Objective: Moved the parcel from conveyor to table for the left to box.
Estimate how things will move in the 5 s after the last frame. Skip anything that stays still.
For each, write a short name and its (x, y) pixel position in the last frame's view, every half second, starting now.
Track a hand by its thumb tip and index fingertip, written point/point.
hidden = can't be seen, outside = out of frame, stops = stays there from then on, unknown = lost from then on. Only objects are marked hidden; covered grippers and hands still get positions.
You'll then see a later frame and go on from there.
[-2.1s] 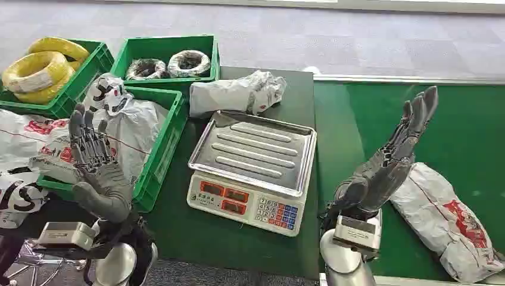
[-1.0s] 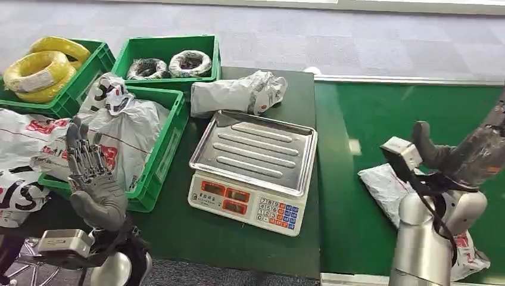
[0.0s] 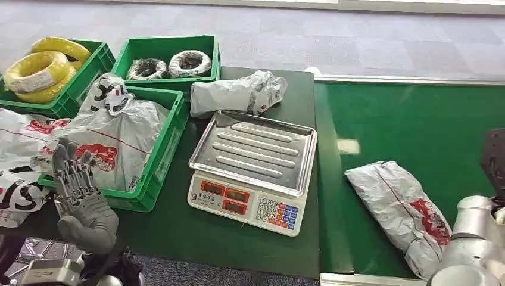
white plastic parcel with red print: (402, 217) (394, 217) (387, 217) (381, 216) (377, 217) (379, 214) (382, 207) (363, 155) (298, 97) (226, 109) (219, 119)
left robot hand: (62, 223)/(59, 146) (59, 226)/(58, 145) (59, 221)/(58, 139) (57, 219)/(55, 137) (55, 218)/(53, 137) (53, 218)/(50, 138) (49, 220)/(44, 140) (60, 216)/(56, 136) (95, 201)/(99, 122) (134, 187)/(144, 110) (137, 181)/(147, 103)
right robot hand: outside (450, 179)/(474, 156) (410, 193)/(434, 181) (385, 191)/(415, 185) (371, 191)/(404, 184) (372, 190)/(399, 177) (376, 185)/(399, 167) (363, 137)/(377, 112) (295, 80)/(299, 51) (217, 91)/(215, 60) (210, 98)/(211, 47)

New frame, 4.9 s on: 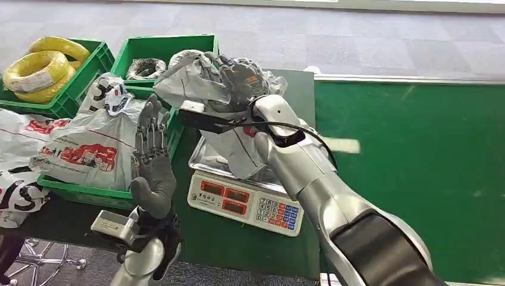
white plastic parcel with red print: (221, 113) (211, 137) (211, 137) (210, 137) (209, 138) (207, 138) (204, 140) (202, 141) (200, 141) (200, 141) (117, 90)
left robot hand: (137, 182)/(148, 104) (127, 167)/(120, 91) (105, 120)/(45, 56) (189, 146)/(161, 78) (256, 169)/(257, 101) (253, 177)/(263, 124) (248, 177)/(258, 135) (243, 177)/(254, 146) (241, 177)/(251, 150) (241, 176)/(251, 149) (155, 88)/(145, 60)
right robot hand: (211, 104)/(208, 55) (243, 92)/(275, 30) (387, 130)/(488, 53) (402, 143)/(496, 80) (414, 153)/(499, 101) (407, 155)/(489, 102) (405, 157)/(485, 105) (403, 160)/(481, 108) (401, 162)/(478, 110) (400, 163)/(475, 110) (394, 170)/(466, 120)

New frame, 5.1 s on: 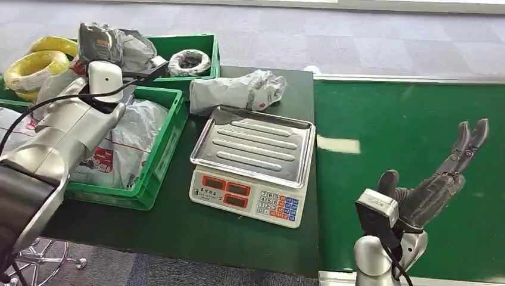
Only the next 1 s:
white plastic parcel with red print: (96, 77) (108, 108) (117, 133)
left robot hand: (134, 66)/(118, 38) (136, 65)/(112, 29) (137, 64)/(107, 21)

